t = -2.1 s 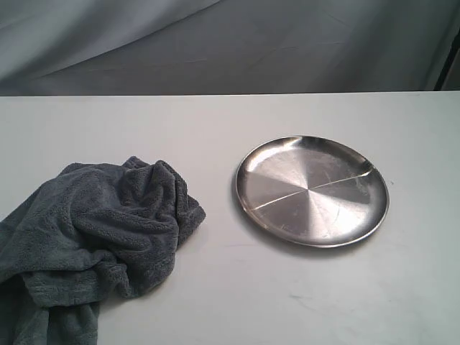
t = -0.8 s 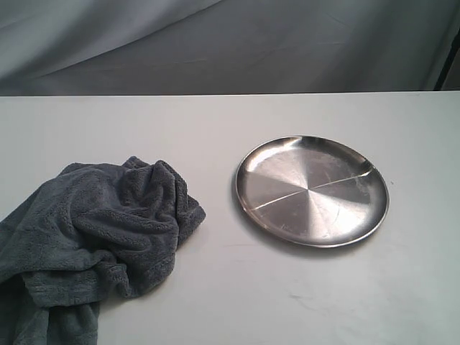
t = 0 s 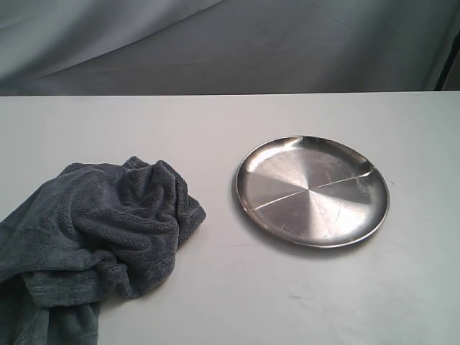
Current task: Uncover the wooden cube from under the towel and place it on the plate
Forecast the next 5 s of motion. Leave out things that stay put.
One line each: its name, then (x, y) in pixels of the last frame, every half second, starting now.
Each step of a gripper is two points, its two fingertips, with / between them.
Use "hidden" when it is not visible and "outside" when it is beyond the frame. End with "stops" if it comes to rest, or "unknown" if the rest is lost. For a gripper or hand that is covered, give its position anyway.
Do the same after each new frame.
robot's right gripper: outside outside outside (371, 102)/(371, 102) (260, 122)/(265, 117) (161, 167)/(176, 147) (108, 229)/(109, 228) (47, 237)/(47, 237) (136, 162)/(136, 162) (206, 214)/(206, 214) (148, 334)/(148, 334)

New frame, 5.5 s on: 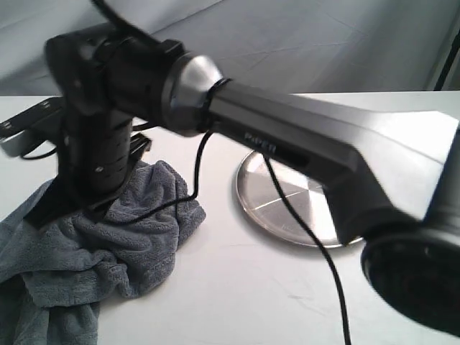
grey towel: (92, 239) (92, 239) (92, 239) (92, 239) (92, 239) (92, 240) (80, 229) (84, 194) (99, 142) (109, 145) (131, 157)
robot's right gripper: (87, 223)/(87, 223) (88, 207)/(88, 207) (37, 308)/(58, 259) (44, 307)/(72, 245) (51, 301)/(77, 254) (66, 276)/(69, 270) (25, 217)/(29, 211) (25, 129)/(31, 124) (90, 63)/(96, 62) (103, 75)/(109, 74) (154, 102)/(158, 101)

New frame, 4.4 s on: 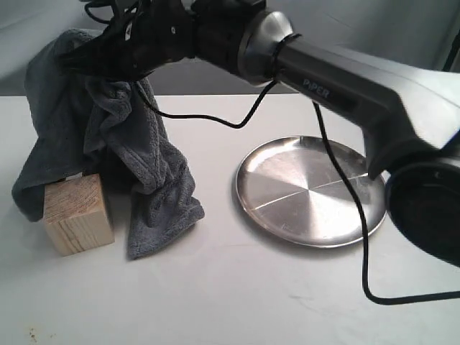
grey towel: (105, 142) (127, 155) (144, 169) (147, 170) (148, 169) stops
robot's right gripper: (101, 69)/(107, 68) (144, 97)/(148, 96) (188, 131)/(191, 129) (193, 149)/(210, 142) (181, 132)/(221, 115) (172, 142)/(202, 108) (100, 205)/(136, 152) (43, 163)/(120, 146) outside/(84, 132) (17, 175)/(97, 158) (39, 196)/(114, 176)

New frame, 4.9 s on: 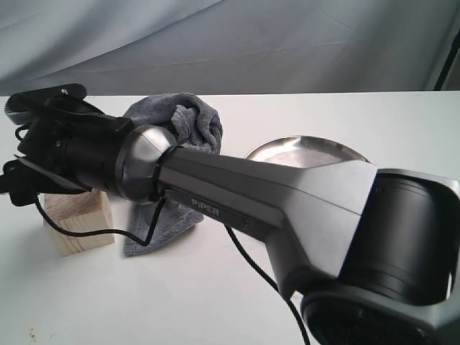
wooden cube: (78, 214) (78, 214) (78, 214) (78, 214) (78, 214) (78, 214) (77, 209) (80, 213) (85, 217) (88, 218) (90, 217)
robot's right gripper: (36, 186)/(112, 167) (42, 219)/(114, 196) (39, 234)/(111, 213) (44, 245)/(114, 222) (46, 247)/(113, 225) (50, 245)/(108, 226) (47, 230)/(104, 211) (42, 212)/(101, 194) (58, 228)/(113, 208) (64, 246)/(117, 224) (69, 237)/(122, 214)

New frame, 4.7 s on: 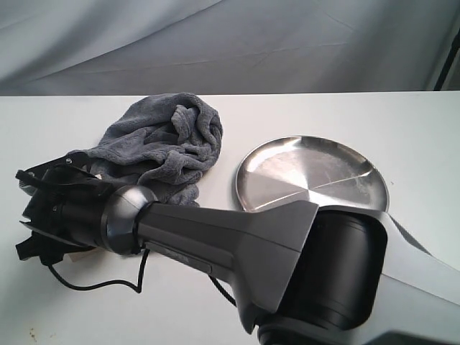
wooden cube: (88, 218) (91, 216) (93, 215) (91, 214) (85, 214) (85, 215) (86, 215) (88, 214) (88, 203) (103, 178) (124, 147)
robot's right gripper: (64, 245)/(117, 223) (64, 225)/(118, 203) (64, 219)/(120, 197) (64, 226)/(118, 204) (50, 228)/(104, 205) (49, 239)/(108, 213) (51, 238)/(105, 215) (60, 235)/(112, 209) (50, 220)/(105, 195) (80, 201)/(133, 178) (92, 163)/(148, 144)

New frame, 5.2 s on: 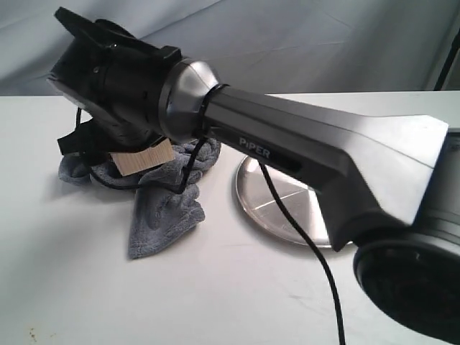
wooden cube: (137, 137) (179, 112) (222, 91) (268, 88) (315, 85) (317, 138) (314, 174) (313, 172) (311, 171) (311, 178) (311, 185)
robot's right gripper: (113, 152)/(167, 135) (153, 126)/(205, 112) (198, 106)/(248, 94) (270, 83)/(320, 71) (286, 98)/(339, 95) (299, 165)/(351, 160) (291, 188)/(340, 182) (300, 181)/(347, 177) (294, 188)/(338, 179) (295, 199)/(339, 191) (294, 199)/(338, 190)

